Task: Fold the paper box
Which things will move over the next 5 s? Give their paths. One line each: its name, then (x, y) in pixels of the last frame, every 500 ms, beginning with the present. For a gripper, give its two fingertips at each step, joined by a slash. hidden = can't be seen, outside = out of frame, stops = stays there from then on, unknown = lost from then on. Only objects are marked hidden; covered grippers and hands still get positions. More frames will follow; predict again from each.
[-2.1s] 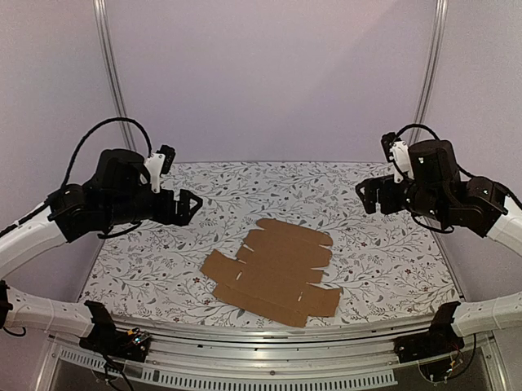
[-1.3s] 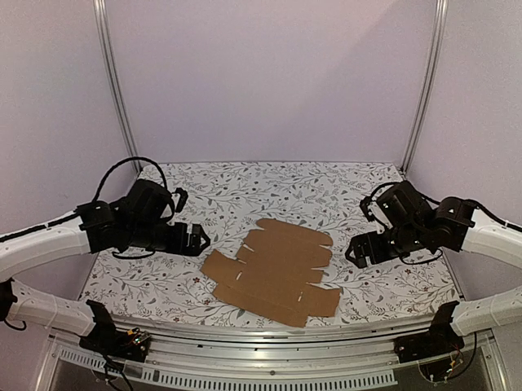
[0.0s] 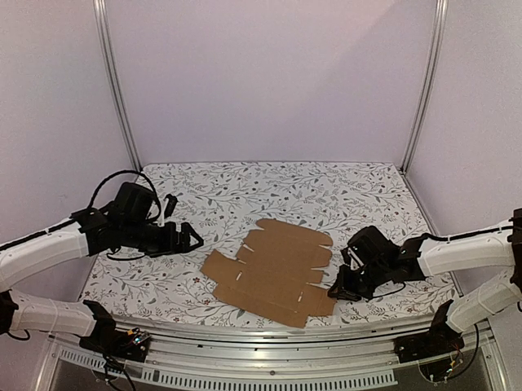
brown cardboard box blank: (275, 270) (265, 265) (263, 254) (282, 259) (283, 269) stops
robot's left gripper: (178, 247)/(203, 243) (173, 231)/(198, 226) (171, 230)/(196, 227) (169, 230)/(195, 227) (171, 231)/(196, 227) (174, 236)/(200, 233) (193, 238)/(221, 238) (220, 239)/(245, 241) (231, 247)/(254, 249) (233, 255)/(254, 257) (232, 261)/(253, 263)
robot's right gripper: (329, 294)/(332, 295) (320, 264)/(320, 264) (319, 235)/(319, 235) (323, 223)/(323, 223) (312, 226)/(313, 223) (312, 217)/(321, 198) (334, 224)/(357, 206) (342, 259)/(367, 259) (334, 273)/(350, 281) (329, 276)/(341, 285) (326, 274)/(336, 284)

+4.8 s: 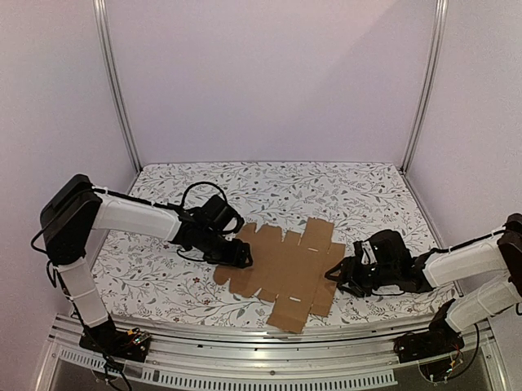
brown cardboard box blank: (283, 269) (284, 269) (286, 267) (287, 267) (288, 267) (286, 263) (284, 254) (283, 247) (285, 254) (289, 266) (283, 276)
robot's left gripper: (231, 261)/(252, 264) (233, 261)/(253, 263) (235, 261)/(255, 264) (235, 261)/(256, 264) (237, 262)/(256, 264) (236, 262)/(256, 264) (221, 250)/(246, 253) (200, 231)/(228, 234) (184, 235)/(212, 238) (178, 238)/(206, 241) (177, 240)/(206, 243)
robot's right gripper: (327, 275)/(337, 284) (326, 273)/(335, 283) (326, 264)/(330, 273) (330, 271)/(334, 276) (327, 276)/(330, 280) (328, 279)/(328, 279) (326, 257)/(326, 257) (326, 237)/(326, 237) (323, 229)/(323, 229) (313, 236)/(313, 236) (295, 240)/(295, 239)

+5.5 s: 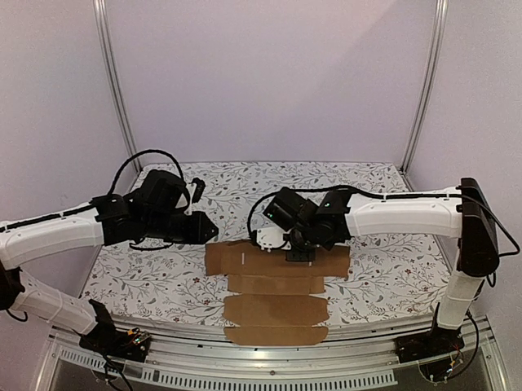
brown cardboard box blank: (277, 288) (270, 287) (266, 285) (262, 282) (258, 279) (260, 281) (263, 285) (264, 289) stops
robot's left gripper: (212, 231)/(217, 231) (227, 232)/(227, 232) (231, 237)/(231, 237) (241, 236)/(241, 236) (241, 232)/(241, 232) (224, 244)/(224, 244) (213, 257)/(213, 257) (213, 268)/(213, 268) (218, 274)/(218, 274) (223, 272)/(223, 272) (232, 277)/(232, 277)
robot's right gripper: (292, 241)/(292, 241) (288, 243)/(288, 243) (285, 242)/(285, 241) (284, 238)/(284, 238) (283, 240)/(283, 239) (284, 242)/(284, 241) (284, 243)/(284, 243) (287, 249)/(287, 249) stops

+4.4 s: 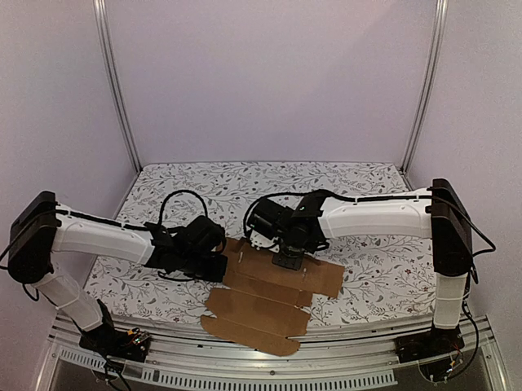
brown cardboard box blank: (266, 291) (266, 292) (267, 292) (268, 291) (270, 287) (271, 285) (269, 282) (267, 280) (269, 286) stops
robot's left gripper: (222, 272)/(222, 272) (231, 276)/(231, 276) (238, 282)/(238, 282) (241, 280)/(241, 280) (232, 261)/(232, 261) (202, 239)/(202, 239) (195, 241)/(195, 241) (204, 239)/(204, 239) (212, 246)/(213, 246) (212, 256)/(212, 256) (195, 229)/(196, 229)
robot's right gripper: (289, 250)/(289, 250) (289, 251)/(289, 251) (289, 251)/(289, 251) (290, 251)/(290, 251) (293, 246)/(293, 246) (289, 246)/(289, 246) (284, 239)/(284, 238) (280, 239)/(280, 239) (282, 250)/(282, 250) stops

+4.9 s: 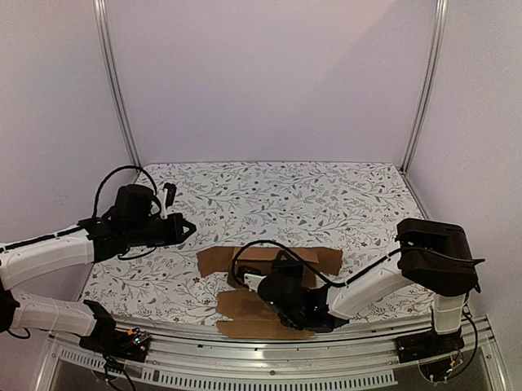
brown cardboard box blank: (269, 287) (268, 287) (268, 287) (270, 287) (271, 287) (273, 288) (274, 289) (277, 290) (279, 291) stops
robot's left gripper: (195, 229)/(195, 229) (211, 241)/(211, 240) (215, 251)/(215, 251) (223, 259)/(223, 259) (224, 268)/(225, 268) (223, 272)/(230, 272) (223, 275)/(232, 277) (224, 279)/(237, 283) (226, 278)/(241, 283) (233, 272)/(249, 278) (237, 274)/(250, 279)
robot's right gripper: (282, 251)/(282, 251) (278, 252)/(278, 252) (278, 252)/(278, 252) (278, 252)/(278, 252) (278, 252)/(278, 252) (280, 254)/(280, 254) (281, 256)/(281, 255) (283, 257)/(283, 257) (285, 258)/(285, 258) (283, 261)/(283, 260) (285, 265)/(285, 265)

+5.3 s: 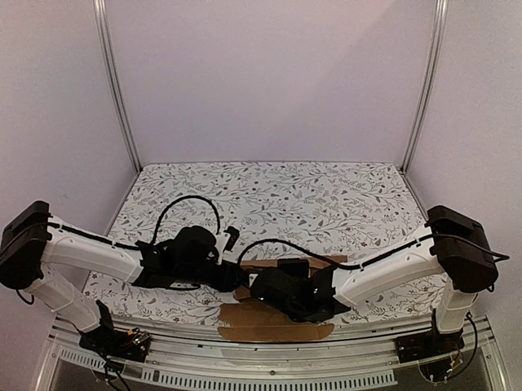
brown cardboard box blank: (281, 295) (277, 297) (272, 300) (272, 301) (274, 297) (281, 297) (286, 299) (288, 301) (290, 304) stops
robot's left gripper: (239, 274)/(249, 277) (237, 274)/(246, 277) (238, 274)/(239, 275) (240, 268)/(241, 268) (245, 256)/(246, 256) (257, 251)/(258, 252) (268, 255)/(269, 256) (270, 258)/(271, 259) (270, 262)/(271, 263) (267, 264)/(271, 268) (267, 263)/(272, 267)
robot's right gripper: (286, 261)/(286, 261) (283, 258)/(283, 258) (284, 264)/(284, 264) (271, 277)/(279, 256) (270, 267)/(289, 233) (281, 241)/(306, 218) (284, 224)/(284, 224) (271, 238)/(271, 238) (269, 252)/(269, 252) (267, 255)/(267, 255) (266, 255)/(266, 255)

